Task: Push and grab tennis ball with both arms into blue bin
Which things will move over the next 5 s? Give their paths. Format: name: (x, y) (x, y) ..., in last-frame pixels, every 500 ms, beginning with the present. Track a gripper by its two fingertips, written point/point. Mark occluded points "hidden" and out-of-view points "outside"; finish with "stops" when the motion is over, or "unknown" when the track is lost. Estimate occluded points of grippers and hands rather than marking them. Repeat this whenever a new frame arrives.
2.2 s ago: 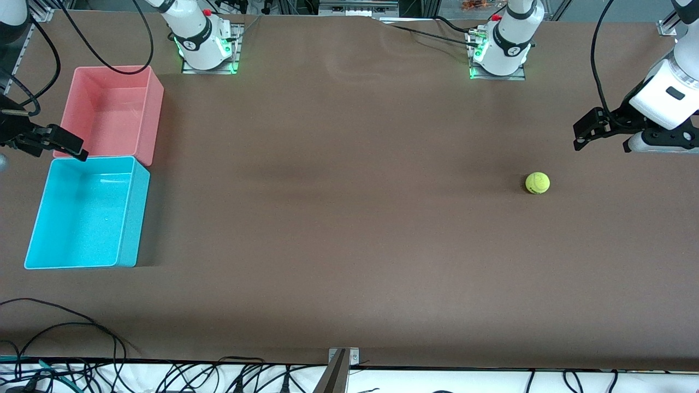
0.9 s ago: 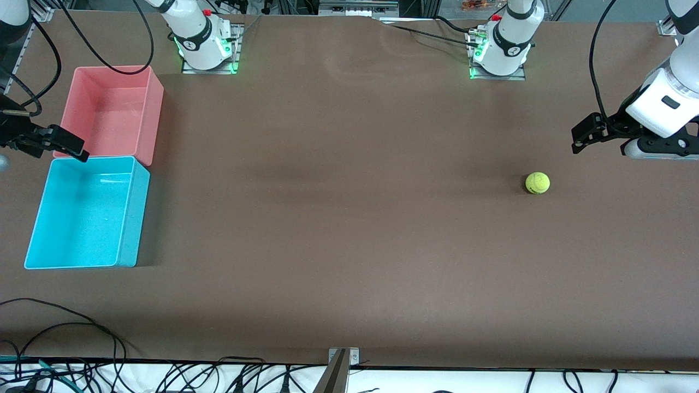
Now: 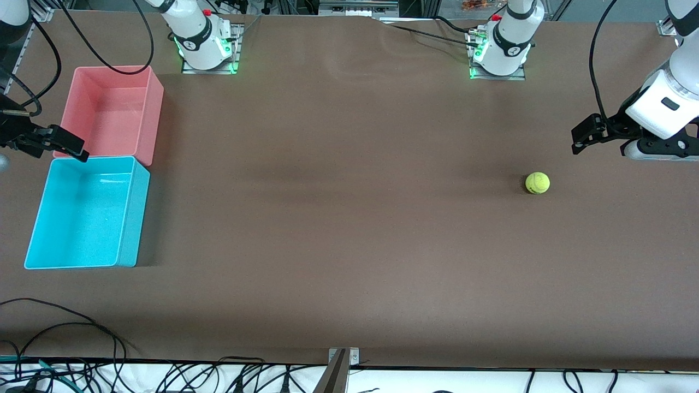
robot's left gripper: (575, 150)/(620, 151) (575, 150)/(620, 151) (574, 151)/(619, 152) (574, 151)/(619, 152) (575, 151)/(620, 153) (575, 152)/(619, 153) (577, 153)/(622, 154) (581, 153)/(625, 154) (585, 157)/(625, 156) (591, 161)/(612, 161) (641, 164)/(641, 164)

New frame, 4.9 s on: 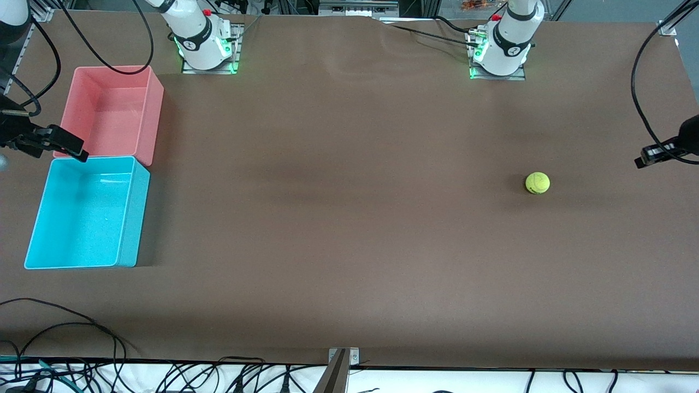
yellow tennis ball: (537, 182) (537, 182) (537, 182) (537, 182) (537, 182) (537, 182) (537, 182) (537, 182) (526, 180) (464, 170) (401, 159)
robot's left gripper: (637, 163)/(638, 163) (634, 179)/(634, 178) (625, 198)/(625, 198) (604, 205)/(604, 205) (585, 204)/(585, 204) (592, 192)/(592, 191) (596, 188)/(596, 188) (582, 189)/(582, 188) (541, 189)/(541, 189) (472, 185)/(472, 184) (460, 190)/(460, 189)

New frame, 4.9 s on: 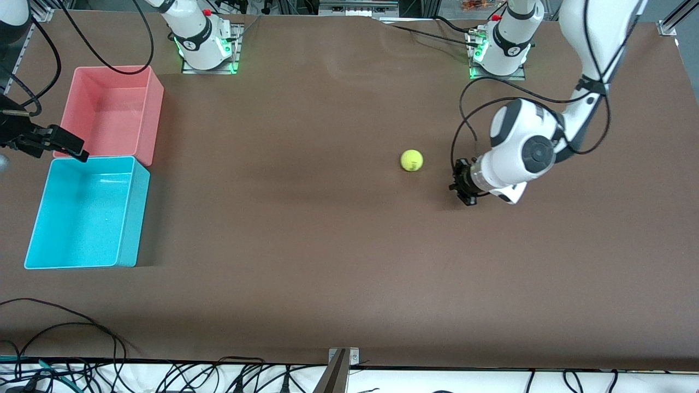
yellow tennis ball: (412, 160) (353, 154) (307, 152) (272, 154) (243, 158) (222, 164) (221, 164) (226, 161) (231, 158) stops
robot's left gripper: (451, 188)/(451, 187) (502, 199)/(502, 199) (540, 216)/(545, 198) (562, 223)/(579, 197) (570, 220)/(600, 208) (554, 201)/(594, 202) (556, 189)/(597, 199) (567, 186)/(609, 199) (574, 174)/(617, 187) (584, 167)/(629, 179) (580, 166)/(625, 178)
robot's right gripper: (43, 154)/(84, 158) (43, 154)/(85, 158) (60, 157)/(102, 159) (87, 153)/(126, 152) (139, 142)/(172, 139) (170, 147)/(200, 143) (184, 158)/(212, 154) (189, 160)/(217, 155) (200, 161)/(227, 155) (204, 163)/(231, 156) (209, 162)/(236, 155)

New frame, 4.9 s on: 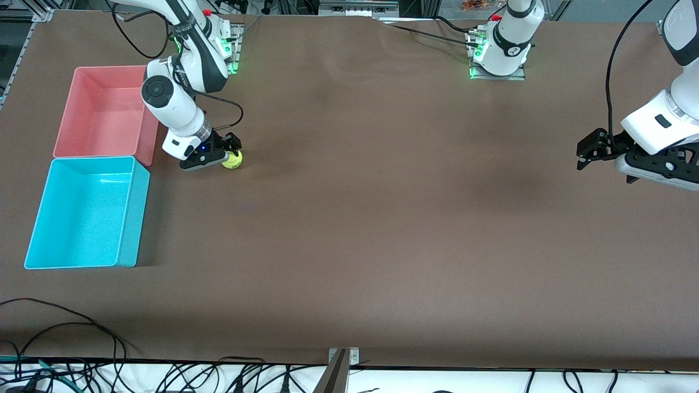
yellow tennis ball: (232, 158) (232, 158) (234, 159) (235, 161) (235, 163) (196, 166) (150, 168) (107, 170) (108, 173) (117, 182) (121, 189)
robot's left gripper: (581, 166)/(626, 178) (576, 166)/(622, 178) (574, 165)/(620, 177) (571, 162)/(617, 174) (569, 160)/(614, 170) stops
robot's right gripper: (208, 162)/(235, 155) (214, 164)/(240, 156) (219, 164)/(245, 156) (224, 169)/(245, 162) (226, 171)/(244, 165) (212, 180)/(231, 173) (153, 183)/(175, 178) (97, 176)/(118, 170) (105, 180)/(122, 174) (100, 189)/(124, 180) (89, 193)/(113, 183)

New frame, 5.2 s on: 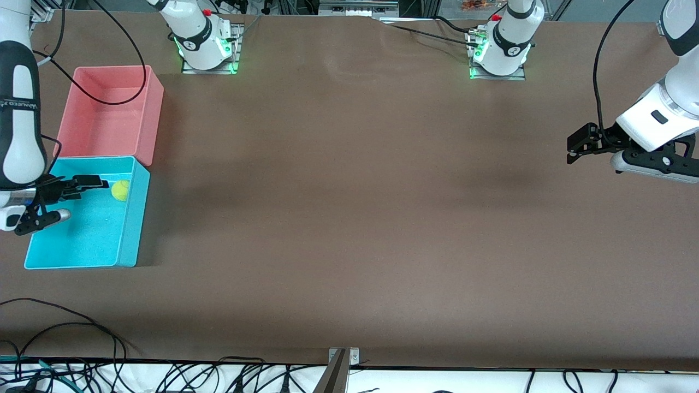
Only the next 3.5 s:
robot's right gripper: (81, 195)/(106, 184) (69, 195)/(99, 186) (52, 198)/(86, 189) (29, 183)/(69, 177) (0, 181)/(45, 177) (27, 170)/(71, 168) (59, 143)/(101, 143) (45, 141)/(86, 143)

